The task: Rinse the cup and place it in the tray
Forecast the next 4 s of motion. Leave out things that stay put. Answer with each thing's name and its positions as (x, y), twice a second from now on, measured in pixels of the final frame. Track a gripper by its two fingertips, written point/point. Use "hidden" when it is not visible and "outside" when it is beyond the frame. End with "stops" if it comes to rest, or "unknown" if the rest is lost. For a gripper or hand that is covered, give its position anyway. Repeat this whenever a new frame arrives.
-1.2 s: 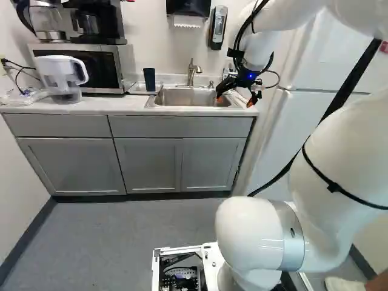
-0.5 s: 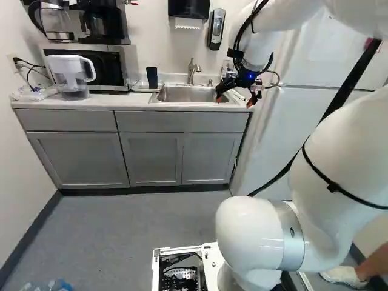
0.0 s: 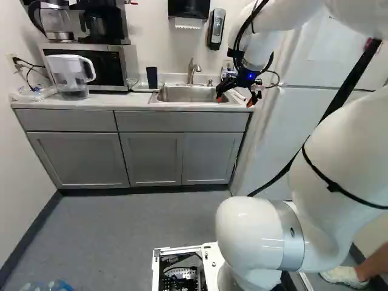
black gripper with orange fingertips: (218, 102)/(248, 107) (218, 102)/(248, 107) (217, 105)/(246, 109) (219, 108)/(247, 111) (221, 111)/(247, 114) (223, 114)/(248, 116) (226, 118)/(250, 119) (230, 123)/(253, 124) (233, 128)/(256, 129)

